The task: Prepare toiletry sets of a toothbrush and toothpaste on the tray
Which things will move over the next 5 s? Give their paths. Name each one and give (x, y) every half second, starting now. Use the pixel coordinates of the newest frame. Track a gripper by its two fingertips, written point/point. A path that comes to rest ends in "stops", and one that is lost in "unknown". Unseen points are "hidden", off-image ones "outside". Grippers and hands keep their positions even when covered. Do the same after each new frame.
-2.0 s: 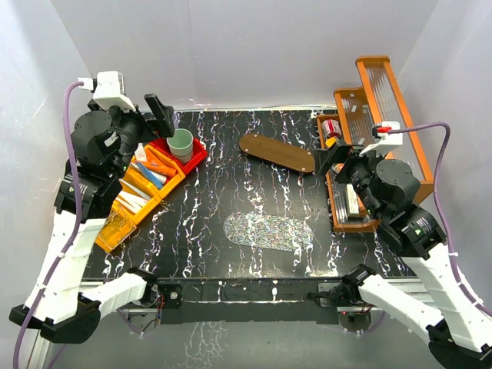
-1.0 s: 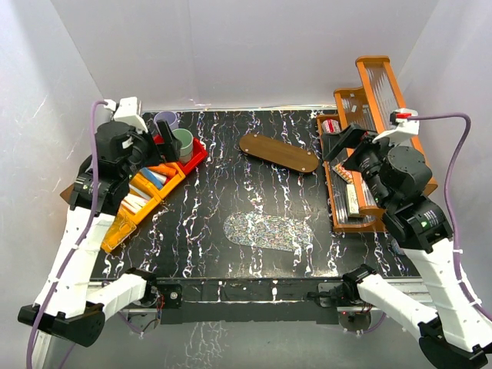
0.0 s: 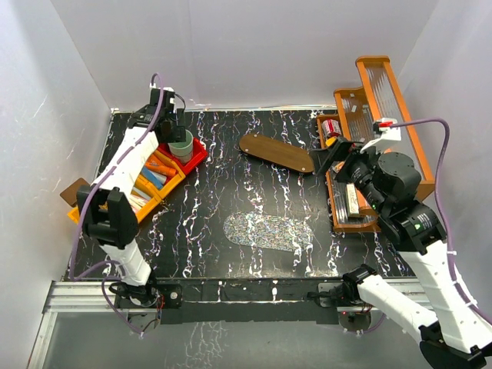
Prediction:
green plastic cup: (181, 144) (181, 144) (181, 143) (182, 143) (182, 133) (219, 124) (240, 126) (246, 126) (248, 128) stops
robot's left gripper: (158, 139)/(177, 138) (164, 138)/(175, 137) (167, 139)/(172, 138) (169, 139)/(170, 139) (166, 128)/(167, 128) (205, 115)/(206, 115) (229, 119)/(229, 119) (235, 118)/(236, 118) (238, 122)/(238, 122) (235, 121)/(242, 121) (205, 129)/(227, 133)
robot's right gripper: (312, 151)/(341, 153) (312, 153)/(342, 155) (312, 155)/(342, 157) (313, 155)/(342, 157) (314, 155)/(343, 157) (317, 154)/(347, 157) (326, 156)/(357, 159) (326, 157)/(358, 160) (327, 156)/(358, 160) (326, 156)/(358, 160) (318, 160)/(349, 162)

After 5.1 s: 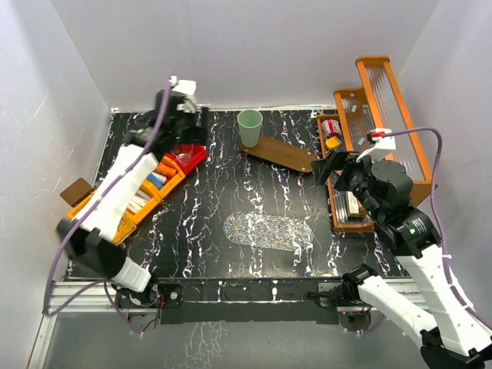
clear toothbrush holder: (108, 221) (108, 221) (108, 221) (108, 221) (108, 221) (108, 221) (108, 221) (107, 219) (112, 214) (150, 206) (207, 199)
robot's left gripper: (178, 132)/(204, 135) (118, 199)/(147, 182) (106, 212)/(126, 192) (105, 209)/(125, 192) (97, 230)/(103, 202) (101, 235)/(97, 213) (105, 233)/(102, 222) (107, 231)/(106, 228) (101, 228)/(101, 227) (142, 213)/(143, 211) (201, 207)/(202, 206)
robot's right gripper: (312, 161)/(342, 163) (289, 169)/(314, 166) (283, 172)/(307, 169) (283, 174)/(307, 171) (276, 177)/(300, 174) (272, 179)/(295, 177) (272, 179)/(294, 177) (272, 179)/(295, 177) (273, 179)/(296, 176) (271, 189)/(290, 179) (232, 201)/(247, 189)

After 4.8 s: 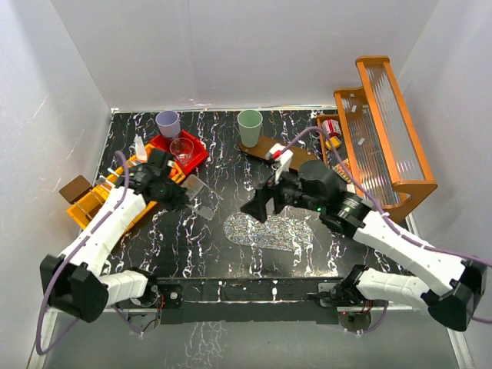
clear toothbrush holder: (200, 197) (220, 203) (219, 206) (218, 208) (272, 159) (275, 146) (280, 143) (284, 148) stops
robot's left gripper: (188, 204)/(189, 204) (206, 208)/(207, 207) (204, 211)/(205, 210) (202, 208)/(211, 203) (197, 181)/(222, 172) (207, 189)/(232, 184) (207, 189)/(232, 185) (206, 191)/(231, 187) stops
robot's right gripper: (242, 206)/(257, 189) (231, 199)/(246, 191) (224, 199)/(233, 195) (228, 197)/(229, 196) (285, 161)/(286, 161) (289, 149)/(290, 149) (295, 144)/(297, 146) (301, 154)/(307, 159) (302, 141)/(315, 150) (296, 143)/(305, 151) (297, 143)/(300, 146)

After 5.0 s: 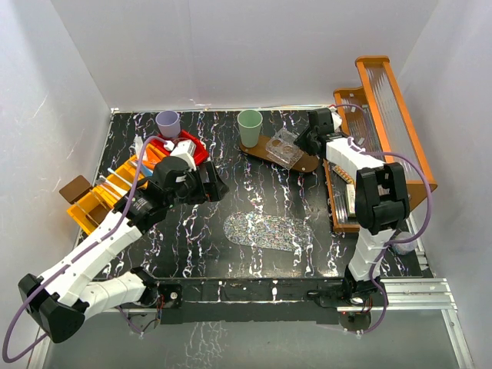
purple plastic cup: (168, 124) (168, 124) (168, 124) (168, 124) (168, 124) (168, 124) (169, 123) (169, 122) (171, 121) (179, 119) (237, 175)
robot's left gripper: (203, 191)/(228, 188) (202, 191)/(227, 188) (201, 190)/(227, 188) (201, 191)/(227, 188) (196, 189)/(223, 187) (164, 140)/(190, 130) (151, 120)/(165, 115) (156, 125)/(160, 124) (153, 112)/(154, 111) (163, 113)/(164, 113) (232, 173)/(234, 173)
robot's right gripper: (297, 143)/(300, 146) (292, 140)/(294, 141) (288, 138)/(291, 140) (286, 138)/(291, 141) (288, 135)/(305, 142) (284, 150)/(309, 149) (286, 160)/(309, 157) (286, 163)/(310, 160) (286, 162)/(309, 160) (290, 162)/(314, 160) (269, 172)/(289, 169)

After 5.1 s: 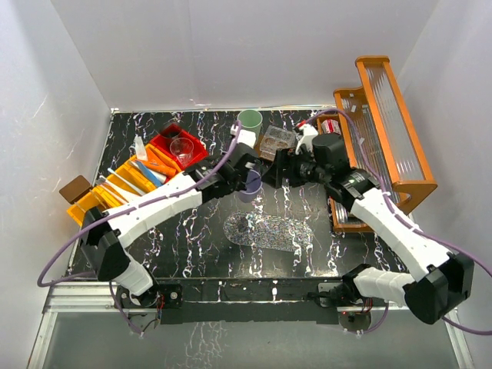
purple plastic cup: (249, 186) (268, 181) (291, 163) (309, 146) stops
robot's left gripper: (237, 177)/(238, 177) (244, 183)/(245, 184) (225, 173)/(250, 177) (200, 170)/(227, 171) (193, 168)/(220, 169) (192, 167)/(220, 168) (191, 167)/(219, 168) (191, 171)/(219, 172) (205, 202)/(230, 200) (177, 181)/(203, 174) (126, 174)/(145, 161)
robot's right gripper: (263, 177)/(282, 174) (257, 186)/(265, 185) (285, 175)/(286, 175) (321, 146)/(322, 146) (318, 147)/(320, 147) (320, 148)/(322, 149) (317, 147)/(325, 149) (303, 142)/(327, 147) (290, 178)/(310, 177) (286, 186)/(305, 180) (265, 194)/(284, 188)

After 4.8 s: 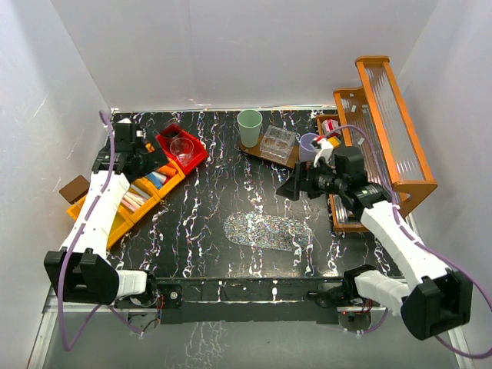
blue toothpaste tube: (149, 175) (149, 175) (164, 165) (183, 153) (227, 195) (244, 220) (245, 223) (244, 222) (246, 215) (264, 171) hidden
robot's left gripper: (138, 175)/(163, 162) (130, 169)/(140, 161) (139, 165)/(140, 165) (157, 144)/(158, 143) (233, 194)/(233, 195) (245, 207)/(246, 208) (244, 209)/(244, 210) (243, 209)/(243, 210) (236, 196)/(243, 208) (178, 139)/(207, 147) (154, 146)/(185, 148)
robot's right gripper: (276, 191)/(295, 187) (258, 194)/(277, 188) (256, 193)/(276, 188) (256, 193)/(276, 184) (254, 195)/(259, 180) (246, 209)/(246, 201) (244, 212)/(245, 198) (244, 210)/(244, 204) (243, 205)/(243, 204) (272, 148)/(273, 148) (278, 118)/(279, 118)

